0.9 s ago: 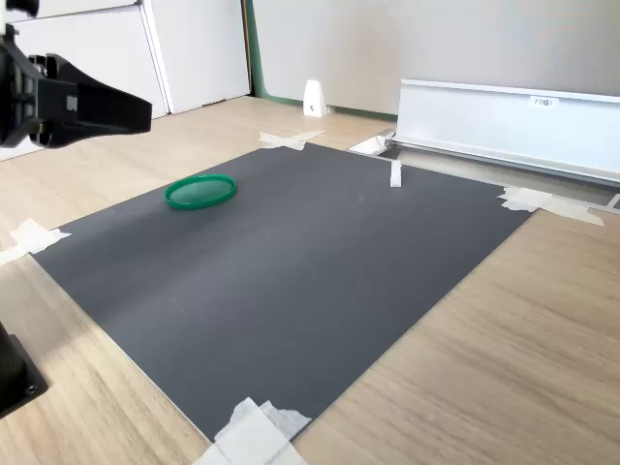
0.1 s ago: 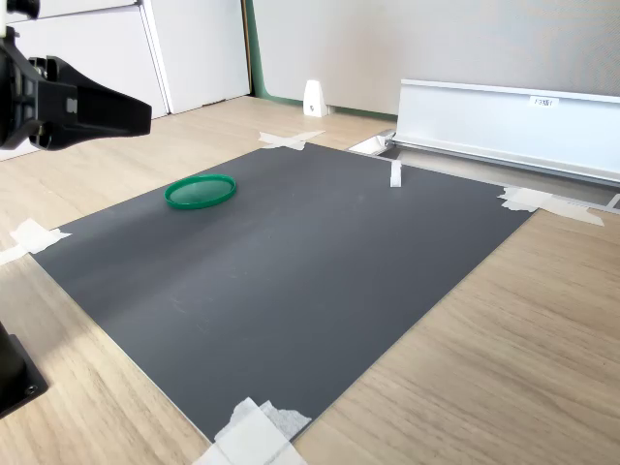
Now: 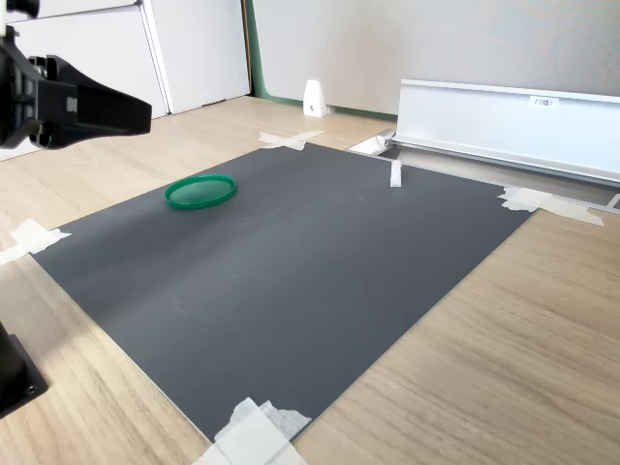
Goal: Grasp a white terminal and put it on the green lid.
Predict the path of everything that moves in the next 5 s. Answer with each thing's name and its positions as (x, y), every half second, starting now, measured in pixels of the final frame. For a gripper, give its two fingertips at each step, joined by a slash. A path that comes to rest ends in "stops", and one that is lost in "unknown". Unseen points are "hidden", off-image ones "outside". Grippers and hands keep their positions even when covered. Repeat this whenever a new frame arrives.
black robot gripper: (148, 117)/(151, 119) (161, 45)/(164, 46) (235, 32)/(242, 29) (276, 32)/(310, 26) (317, 31)/(377, 24) (338, 67)/(400, 61) (355, 112)/(413, 108) (371, 157)/(425, 155) (371, 167)/(424, 165) (371, 183)/(422, 181) (386, 187)/(401, 186)

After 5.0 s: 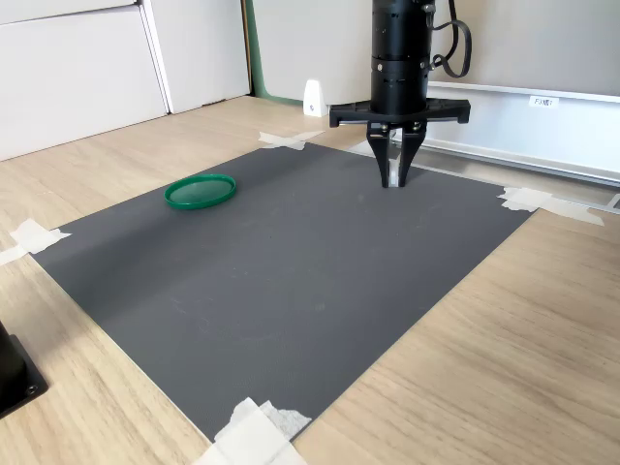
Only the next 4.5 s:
white terminal block: (393, 173) (311, 114) (225, 95) (201, 157) (198, 165) (200, 178) (201, 183) stops
black robot gripper: (386, 187)/(401, 186) (304, 127)/(319, 125) (219, 108)/(234, 107) (195, 170)/(210, 167) (193, 178)/(208, 175) (184, 175)/(219, 168) outside outside outside (156, 90)/(159, 92)

